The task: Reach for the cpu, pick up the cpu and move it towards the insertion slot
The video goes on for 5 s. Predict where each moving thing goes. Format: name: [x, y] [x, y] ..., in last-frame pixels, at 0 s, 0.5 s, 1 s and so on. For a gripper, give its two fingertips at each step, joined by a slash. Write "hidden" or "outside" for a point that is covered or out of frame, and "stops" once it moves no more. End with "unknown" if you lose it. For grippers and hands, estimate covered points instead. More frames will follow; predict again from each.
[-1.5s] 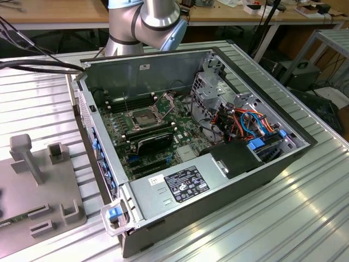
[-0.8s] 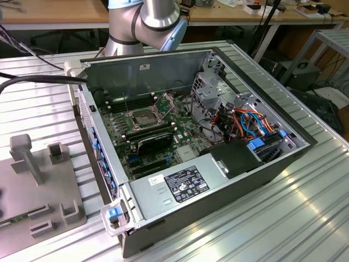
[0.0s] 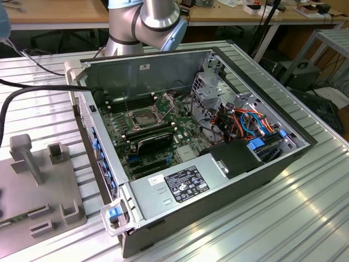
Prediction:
gripper: outside outside outside outside outside [1, 207]/outside [3, 209]/outside stops

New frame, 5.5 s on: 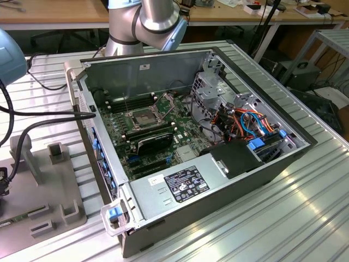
gripper: [2, 210]/outside [3, 210]/outside [1, 211]/outside [1, 211]/outside [0, 211]/outside outside outside outside outside stops

